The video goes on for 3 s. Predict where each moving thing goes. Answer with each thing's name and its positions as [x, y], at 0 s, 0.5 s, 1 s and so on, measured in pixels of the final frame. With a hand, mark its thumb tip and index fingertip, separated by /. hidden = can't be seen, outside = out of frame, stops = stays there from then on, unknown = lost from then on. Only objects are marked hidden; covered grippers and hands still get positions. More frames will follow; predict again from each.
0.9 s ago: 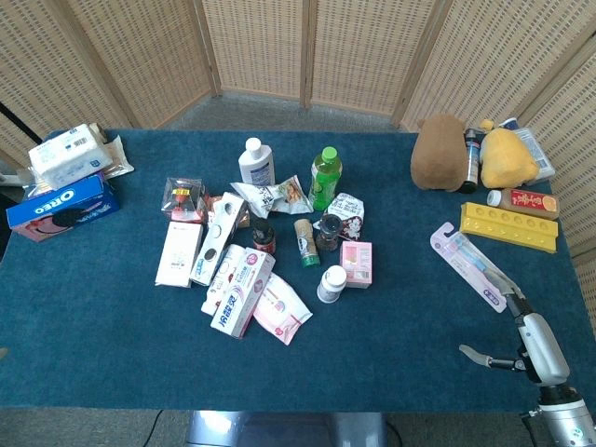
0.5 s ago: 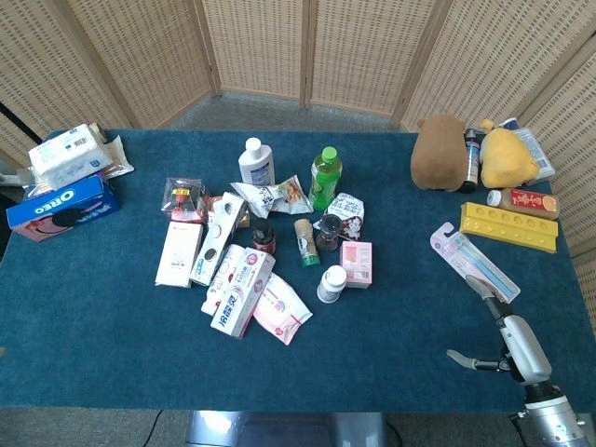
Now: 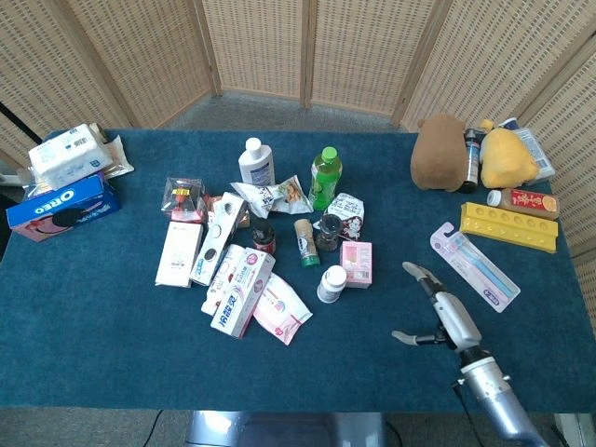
small white pill bottle: [332, 284] [332, 284] [332, 285] [334, 293] [339, 296] [333, 281] [327, 277]
small pink box: [356, 264] [356, 264] [355, 263] [350, 263] [342, 273] stops
right robot hand: [392, 332]/[403, 264] [353, 316]/[363, 250] [324, 310]/[333, 249] [313, 302]/[319, 275] [316, 300]/[328, 278] [306, 287]/[319, 268] [299, 285]/[314, 263]

